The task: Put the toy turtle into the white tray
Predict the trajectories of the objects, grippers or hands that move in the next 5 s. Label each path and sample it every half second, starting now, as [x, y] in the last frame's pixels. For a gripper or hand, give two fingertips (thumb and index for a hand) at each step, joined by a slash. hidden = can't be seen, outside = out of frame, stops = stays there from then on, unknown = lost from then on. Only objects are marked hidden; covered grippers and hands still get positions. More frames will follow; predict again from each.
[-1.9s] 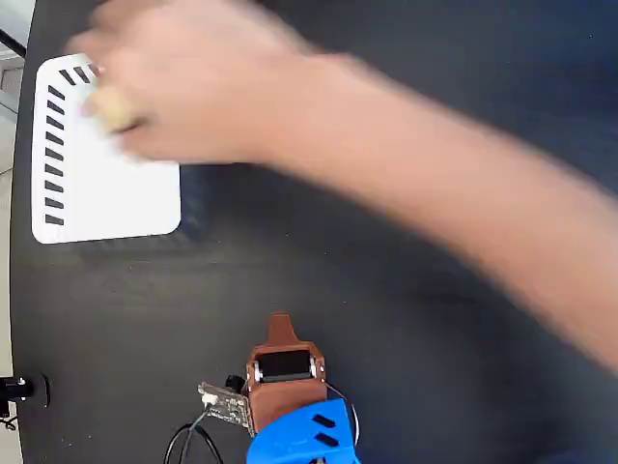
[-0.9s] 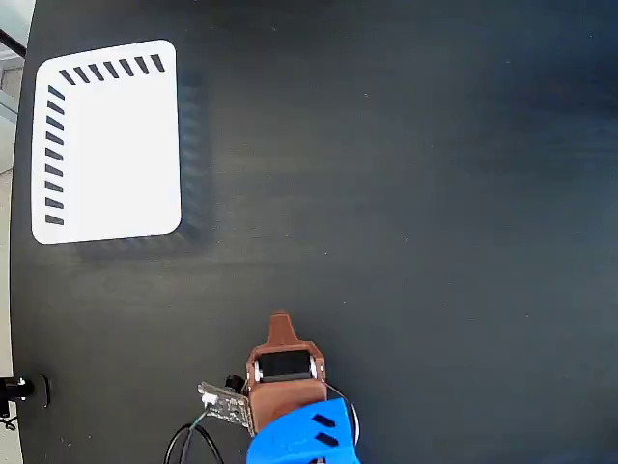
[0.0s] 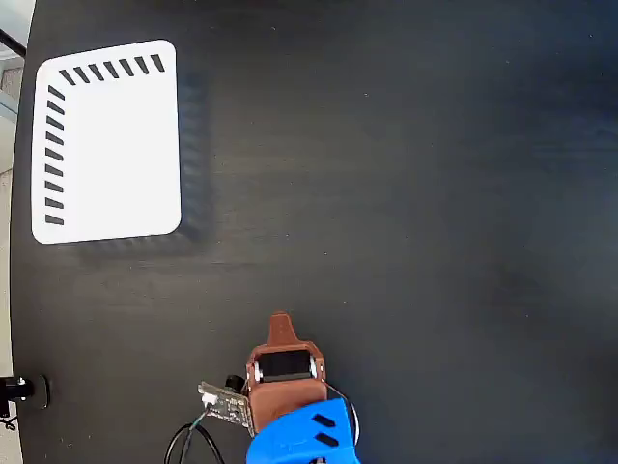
red toy turtle with gold shell: hidden [441, 120] [332, 104] [305, 111] [299, 112] [299, 112] [299, 112] [301, 112] [309, 112] [317, 112] [322, 112]
human hand: outside [413, 166]/[399, 77] [314, 142]/[291, 73] [280, 150]/[258, 90] [329, 167]/[283, 60] outside outside outside outside outside [317, 200]/[317, 157]

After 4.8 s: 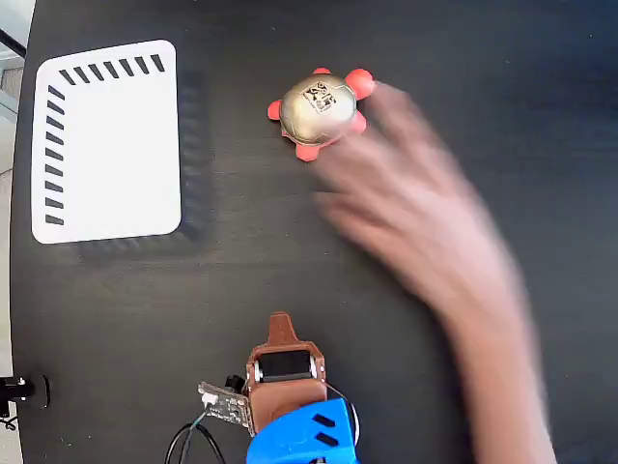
brown robot gripper: [280, 312]/[280, 319] [280, 312]/[280, 319] [280, 312]/[280, 319] [280, 312]/[280, 319] [281, 312]/[281, 319] [280, 312]/[280, 319] [286, 291]/[287, 299] [298, 232]/[301, 249] [295, 129]/[311, 174] [299, 60]/[324, 129] [315, 60]/[346, 145]

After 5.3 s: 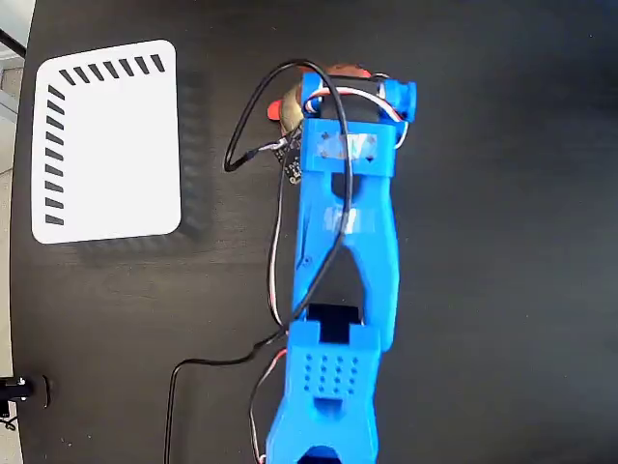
red toy turtle with gold shell: [322, 112] [322, 112] [327, 108] [274, 101] [221, 94] [149, 112] [96, 125] [104, 132] [107, 142] [115, 140] [119, 139]
brown robot gripper: [312, 73]/[342, 151] [308, 81]/[334, 148] [313, 81]/[337, 132] [258, 75]/[285, 127] [203, 70]/[233, 122] [129, 91]/[164, 142] [75, 106]/[114, 158] [83, 111]/[118, 162] [84, 120]/[119, 173] [83, 118]/[122, 179] [88, 116]/[131, 184]

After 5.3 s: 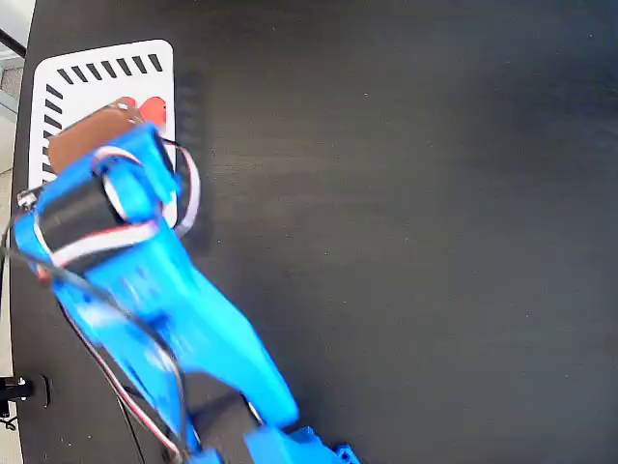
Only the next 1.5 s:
brown robot gripper: [95, 116]/[138, 186] [177, 173]/[196, 215] [283, 214]/[284, 224] [282, 291]/[282, 299]

